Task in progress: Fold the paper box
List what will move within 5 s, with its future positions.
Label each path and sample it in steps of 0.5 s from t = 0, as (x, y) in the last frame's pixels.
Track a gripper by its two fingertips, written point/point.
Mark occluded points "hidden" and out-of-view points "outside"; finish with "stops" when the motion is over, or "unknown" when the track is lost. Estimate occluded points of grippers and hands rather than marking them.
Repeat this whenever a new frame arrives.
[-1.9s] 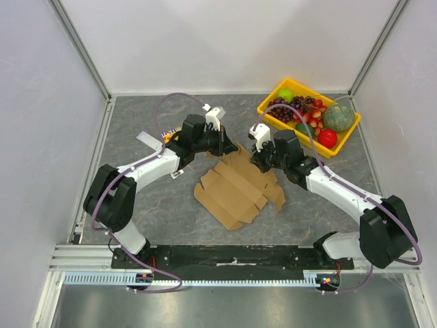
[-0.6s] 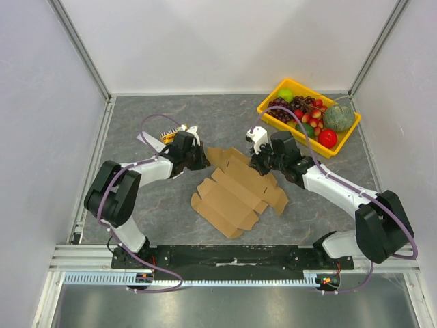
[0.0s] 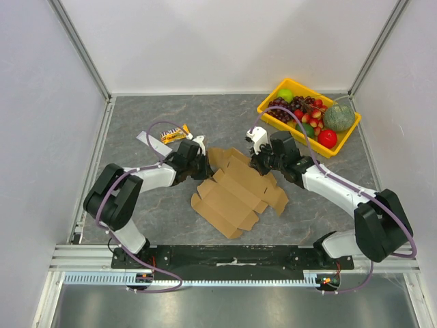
brown cardboard box blank: (237, 191) (237, 192) (238, 193) (239, 193) (245, 189) (247, 190) (245, 194) (244, 198) (244, 202) (243, 205) (243, 208)
robot's left gripper: (214, 175)/(214, 175) (219, 177)/(219, 177) (225, 181)/(225, 181) (225, 181)/(225, 181) (204, 134)/(204, 134) (195, 132)/(203, 130) (206, 153)/(211, 152) (211, 166)/(213, 166) (216, 170)/(217, 171) (217, 176)/(218, 177) (218, 180)/(219, 181)
robot's right gripper: (250, 164)/(250, 164) (249, 165)/(249, 165) (249, 165)/(249, 165) (251, 165)/(251, 165) (257, 161)/(257, 161) (254, 165)/(254, 165) (252, 168)/(252, 168) (252, 169)/(252, 169) (250, 171)/(250, 171) stops

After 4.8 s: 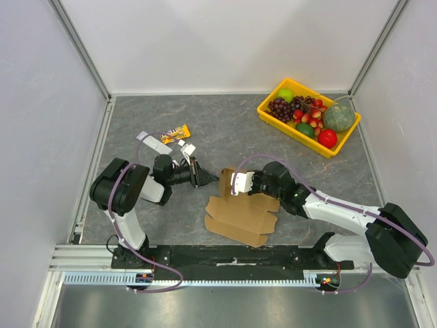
brown cardboard box blank: (243, 207) (243, 208) (244, 210) (244, 209) (243, 207) (241, 208) (240, 210) (239, 212) (238, 214) stops
robot's left gripper: (218, 177)/(219, 178) (217, 182)/(219, 184) (216, 182)/(220, 186) (217, 181)/(222, 188) (217, 180)/(224, 188) (214, 182)/(223, 189) (216, 183)/(226, 191) (217, 184)/(227, 190) (219, 185)/(227, 189) (218, 188)/(222, 190) (221, 188)/(221, 188)
robot's right gripper: (249, 173)/(249, 173) (249, 174)/(249, 174) (249, 175)/(249, 175) (246, 177)/(246, 177) (243, 175)/(243, 175) (244, 177)/(244, 177) (241, 179)/(241, 179) (242, 184)/(242, 184) (240, 188)/(240, 188) (237, 194)/(237, 193) (235, 196)/(235, 194)

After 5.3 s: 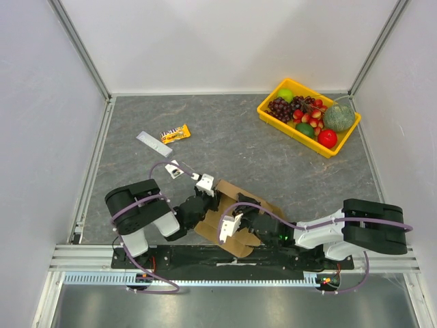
brown cardboard box blank: (236, 217) (235, 217) (234, 217) (234, 217) (234, 217) (234, 217) (234, 217) (235, 217) (238, 216) (242, 213) (242, 205)
robot's left gripper: (220, 187)/(223, 189) (216, 186)/(227, 192) (212, 195)/(222, 202) (214, 199)/(214, 199) (212, 200)/(212, 200) (212, 201)/(212, 201) (211, 203)/(211, 203) (212, 202)/(212, 202) (223, 223)/(229, 229) (235, 224)/(245, 230) (237, 216)/(248, 220)
robot's right gripper: (236, 197)/(237, 194) (236, 199)/(238, 192) (231, 200)/(236, 190) (225, 171)/(225, 171) (227, 176)/(227, 176) (224, 186)/(224, 186) (223, 189)/(223, 189) (230, 180)/(235, 176) (262, 169)/(269, 167) (264, 173)/(272, 170) (266, 174)/(275, 171)

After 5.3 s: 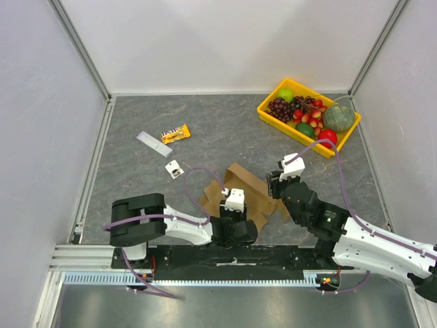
brown cardboard box blank: (242, 200) (229, 187) (227, 190) (227, 194) (226, 195) (226, 195) (228, 189) (225, 185) (228, 187) (224, 191) (221, 191)
robot's left gripper: (231, 210)/(241, 212) (216, 197)/(227, 196) (216, 202)/(227, 203) (216, 199)/(227, 201) (214, 187)/(226, 190) (225, 142)/(236, 146) (244, 133)/(253, 137) (240, 138)/(248, 142) (232, 155)/(239, 158) (223, 154)/(231, 158) (212, 146)/(222, 150)
robot's right gripper: (267, 174)/(276, 171) (270, 174)/(279, 172) (266, 183)/(276, 180) (266, 193)/(275, 192) (266, 203)/(274, 203) (267, 208)/(270, 208) (273, 200)/(273, 200) (271, 187)/(271, 187) (271, 176)/(271, 176) (260, 170)/(260, 170) (256, 169)/(260, 167)

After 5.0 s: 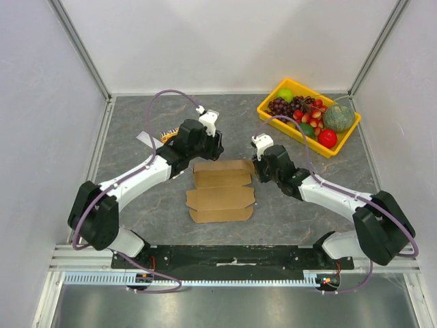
brown cardboard box blank: (221, 191) (221, 191) (221, 191) (221, 191) (221, 191) (224, 191) (234, 195) stops
robot's left gripper: (213, 145)/(223, 149) (210, 148)/(219, 151) (207, 146)/(216, 149) (207, 146)/(216, 149) (208, 147)/(216, 149) (208, 154)/(216, 156) (205, 166)/(213, 168) (196, 151)/(205, 153) (212, 163)/(214, 163) (212, 168)/(212, 168) (211, 173)/(211, 173)
robot's right gripper: (256, 170)/(260, 168) (259, 173)/(261, 172) (258, 173)/(263, 171) (258, 164)/(267, 160) (259, 169)/(264, 167) (262, 169)/(262, 169) (259, 164)/(259, 164) (259, 158)/(266, 155) (255, 155)/(255, 155) (253, 162)/(253, 162) (249, 165)/(249, 165)

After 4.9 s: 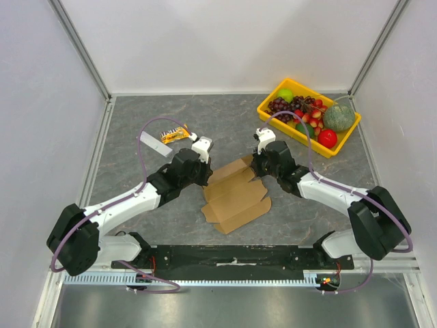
robot's left gripper: (211, 171)/(211, 171) (213, 175)/(213, 175) (216, 177)/(216, 177) (218, 178)/(218, 178) stops
robot's right gripper: (251, 164)/(251, 164) (246, 167)/(246, 167) (246, 166)/(246, 166) (242, 171)/(242, 171) (250, 173)/(250, 173) (258, 171)/(258, 171) (254, 173)/(254, 173) (247, 173)/(247, 173) (244, 177)/(244, 177) (251, 167)/(255, 166) (257, 160)/(266, 156)

